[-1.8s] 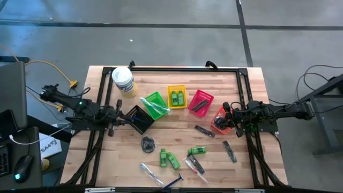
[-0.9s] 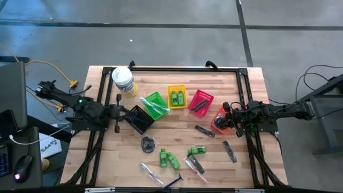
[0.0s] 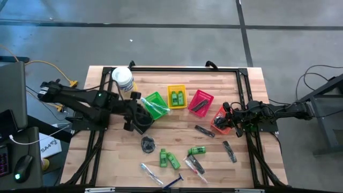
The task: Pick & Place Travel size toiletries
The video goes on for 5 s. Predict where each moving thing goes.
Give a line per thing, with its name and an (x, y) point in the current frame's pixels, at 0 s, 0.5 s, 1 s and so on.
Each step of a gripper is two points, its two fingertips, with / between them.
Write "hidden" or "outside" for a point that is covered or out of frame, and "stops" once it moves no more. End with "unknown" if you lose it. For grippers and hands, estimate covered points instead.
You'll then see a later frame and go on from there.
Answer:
robot's left gripper: (145, 112)/(145, 113) (144, 111)/(144, 112) (145, 115)/(144, 116) (143, 117)/(142, 118) (145, 116)/(144, 117) (146, 118)/(146, 118) (146, 119)/(146, 120) (146, 119)/(145, 120) (146, 118)/(145, 122) (148, 116)/(147, 121) (147, 119)/(147, 120)

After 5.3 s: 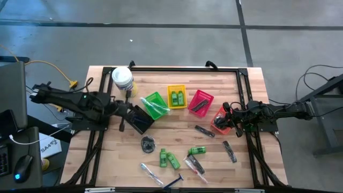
robot's left gripper: (145, 112)/(145, 113) (138, 111)/(138, 111) (136, 113)/(136, 113) (137, 115)/(137, 115) (136, 121)/(136, 121) stops
robot's right gripper: (217, 125)/(217, 125) (217, 125)/(217, 125) (217, 125)/(217, 125) (216, 123)/(216, 123) (216, 119)/(216, 118) (216, 115)/(216, 115) (215, 117)/(215, 117) (215, 117)/(215, 117) (215, 117)/(215, 117) (215, 115)/(215, 115) (211, 118)/(211, 117)

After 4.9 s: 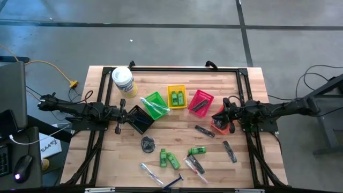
robot's right gripper: (212, 117)/(212, 117) (210, 118)/(210, 117) (210, 118)/(210, 117) (210, 119)/(210, 118) (211, 121)/(211, 121) (210, 123)/(210, 123) (208, 125)/(208, 125) (208, 125)/(208, 125) (208, 124)/(208, 124) (208, 124)/(208, 124) (208, 127)/(208, 127)

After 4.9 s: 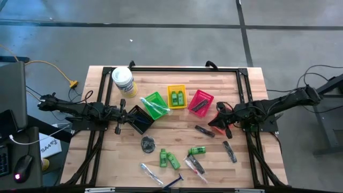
robot's right gripper: (208, 125)/(208, 125) (211, 138)/(211, 138) (223, 141)/(223, 141) (229, 147)/(230, 147) (228, 153)/(232, 146) (225, 153)/(231, 147) (226, 156)/(232, 150) (226, 156)/(232, 150) (229, 154)/(231, 151) (228, 153)/(229, 151) (227, 153)/(227, 153)

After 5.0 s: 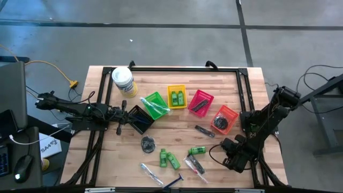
black comb in clear wrapper: hidden hidden hidden hidden (226, 151) (225, 150) (224, 149) (224, 148) (223, 148) (222, 147) (219, 143)
robot's right gripper: (227, 153)/(227, 153) (226, 158)/(228, 154) (228, 155)/(229, 153) (227, 151)/(227, 151) (227, 151)/(227, 151) (227, 150)/(227, 150) (226, 148)/(226, 148) (225, 147)/(225, 147) (225, 147)/(225, 147) (224, 146)/(224, 146) (221, 144)/(221, 144)

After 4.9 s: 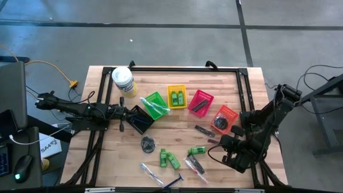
black comb in clear wrapper: (220, 144) (215, 141) (210, 134) (207, 119) (206, 106) (204, 102) (202, 101) (201, 102) (200, 103) stops
robot's right gripper: (221, 143)/(221, 143) (217, 141)/(217, 141) (212, 135)/(212, 135) (211, 117)/(211, 117) (210, 103)/(210, 103) (208, 99)/(208, 99) (203, 99)/(203, 99) (203, 99)/(203, 99) (200, 104)/(200, 104) (198, 107)/(200, 104) (196, 104)/(196, 100)

